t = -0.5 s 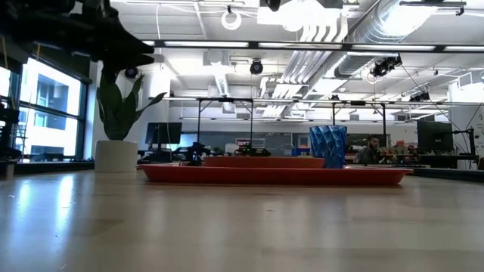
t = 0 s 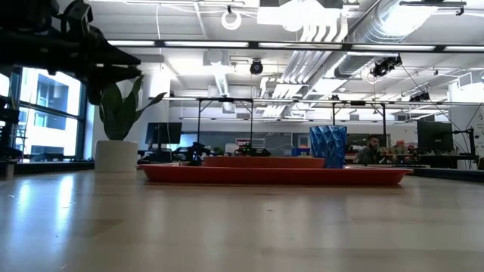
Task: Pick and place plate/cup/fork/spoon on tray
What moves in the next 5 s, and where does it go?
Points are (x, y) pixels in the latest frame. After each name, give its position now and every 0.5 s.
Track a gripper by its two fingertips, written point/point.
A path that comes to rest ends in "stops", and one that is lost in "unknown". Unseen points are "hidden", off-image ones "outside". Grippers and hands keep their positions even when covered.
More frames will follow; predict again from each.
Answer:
robot's left gripper: (142, 72)/(142, 63) (139, 80)/(139, 71) (139, 80)/(138, 71) (136, 91)/(136, 83) (137, 75)/(135, 68) (136, 79)/(135, 75) (139, 75)/(138, 72) (138, 75)/(138, 71) (137, 86)/(137, 82) stops
robot's right gripper: outside outside (367, 0)/(358, 17) (388, 31)/(377, 48) (404, 50)/(391, 68) (395, 64)/(385, 80) stops

